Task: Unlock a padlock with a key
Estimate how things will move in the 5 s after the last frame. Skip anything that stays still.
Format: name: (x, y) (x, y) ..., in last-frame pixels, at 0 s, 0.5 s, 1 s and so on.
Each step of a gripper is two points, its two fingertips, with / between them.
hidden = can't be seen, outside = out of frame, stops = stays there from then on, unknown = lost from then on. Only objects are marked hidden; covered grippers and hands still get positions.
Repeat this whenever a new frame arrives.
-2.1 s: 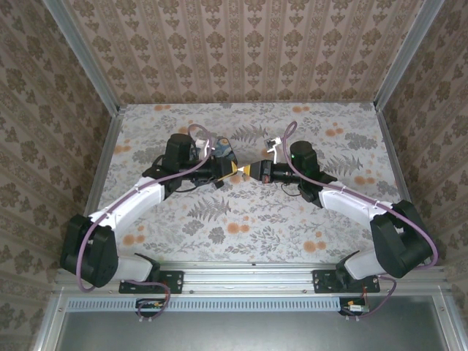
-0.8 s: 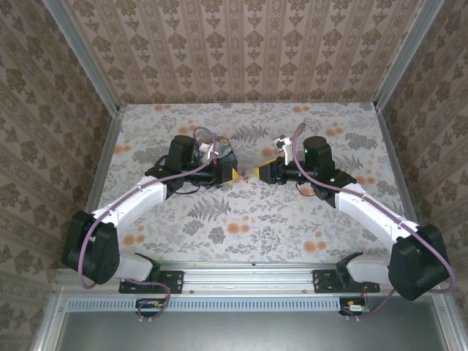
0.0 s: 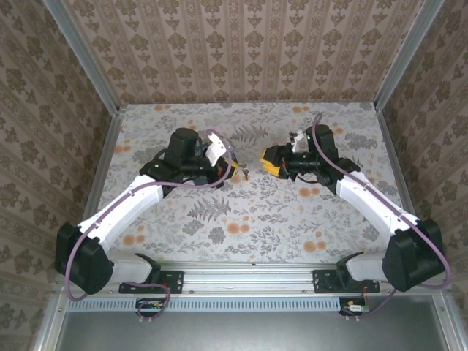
small silver keys on a ring: (244, 171) (245, 171) (246, 171) (246, 170) (246, 169) (248, 167) (253, 162) (251, 163) (247, 163) (245, 164) (248, 178)
robot's left gripper: (239, 166)/(239, 167) (240, 166)/(240, 166) (241, 166)/(241, 166) (242, 168)/(242, 168) (242, 168)/(242, 168) (240, 168)/(242, 173) (234, 155)/(237, 156) (242, 160)/(244, 153) (244, 164)/(246, 159) (244, 162)/(244, 162) (246, 175)/(246, 175)
robot's right gripper: (260, 156)/(263, 163) (252, 165)/(255, 173) (251, 161)/(253, 168) (247, 161)/(249, 167) (246, 164)/(247, 166) (249, 162)/(249, 162) (259, 158)/(259, 159) (254, 159)/(254, 160) (250, 159)/(250, 159) (247, 157)/(249, 161) (259, 162)/(262, 163)

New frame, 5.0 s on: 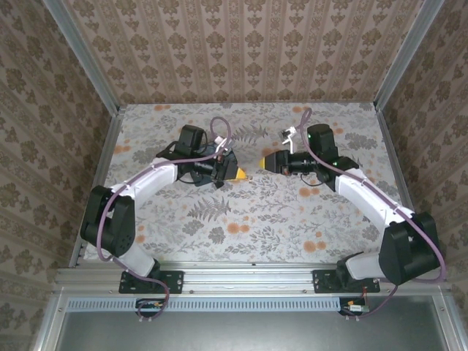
robot's left gripper: (245, 176)/(245, 176) (244, 179)/(245, 178) (244, 178)/(244, 178) (244, 178)/(244, 178) (243, 176)/(243, 176) (243, 176)/(243, 176) (240, 174)/(240, 174) (241, 172)/(241, 172) (235, 168)/(236, 167) (212, 189)/(225, 185) (213, 188)/(227, 182)
robot's right gripper: (259, 162)/(262, 163) (252, 176)/(253, 175) (248, 179)/(250, 178) (249, 175)/(251, 174) (246, 176)/(248, 176) (243, 177)/(244, 177) (243, 178)/(244, 178) (241, 179)/(242, 179) (242, 177)/(242, 177) (247, 177)/(248, 177) (255, 179)/(255, 179)

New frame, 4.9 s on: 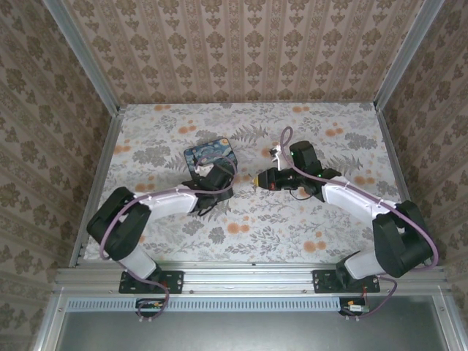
small silver keys on a ring: (254, 182) (254, 182) (254, 184) (249, 190) (243, 197) (240, 198) (241, 189) (239, 187) (238, 186) stops
blue patterned tin box: (211, 161) (211, 161) (210, 159) (217, 162) (224, 165) (229, 167) stops
robot's left gripper: (212, 191)/(227, 186) (216, 180)/(227, 174) (217, 178)/(223, 175) (225, 173)/(230, 169) (233, 176)/(237, 171) stops
robot's right gripper: (254, 179)/(255, 179) (256, 179)/(256, 179) (256, 181)/(256, 181) (247, 198)/(247, 198) (239, 197)/(239, 197) (240, 197)/(240, 197) (241, 189)/(242, 189) (239, 187)/(239, 187) (238, 187)/(239, 187) (238, 186)/(238, 186) (236, 184)/(236, 184)

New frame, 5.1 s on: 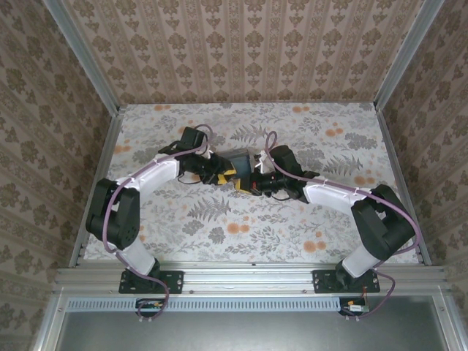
small dark padlock: (228, 177) (226, 177) (223, 178) (221, 179) stops
blue patterned tin box: (228, 165) (228, 164) (226, 164) (223, 165) (220, 165) stops
robot's left gripper: (232, 176)/(236, 172) (230, 175)/(233, 170) (227, 178)/(231, 174) (225, 178)/(229, 173) (222, 178)/(225, 173) stops

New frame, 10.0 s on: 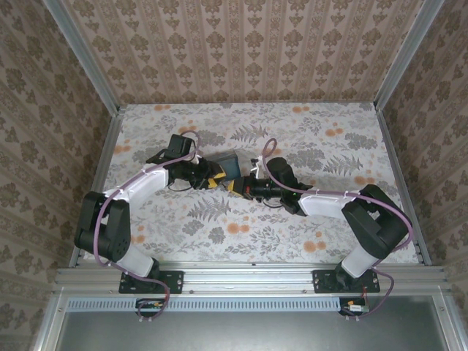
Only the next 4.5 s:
small silver keys on a ring: (225, 186) (227, 186) (229, 186) (228, 185) (226, 184) (225, 185) (224, 186) (224, 187) (225, 197) (227, 204)

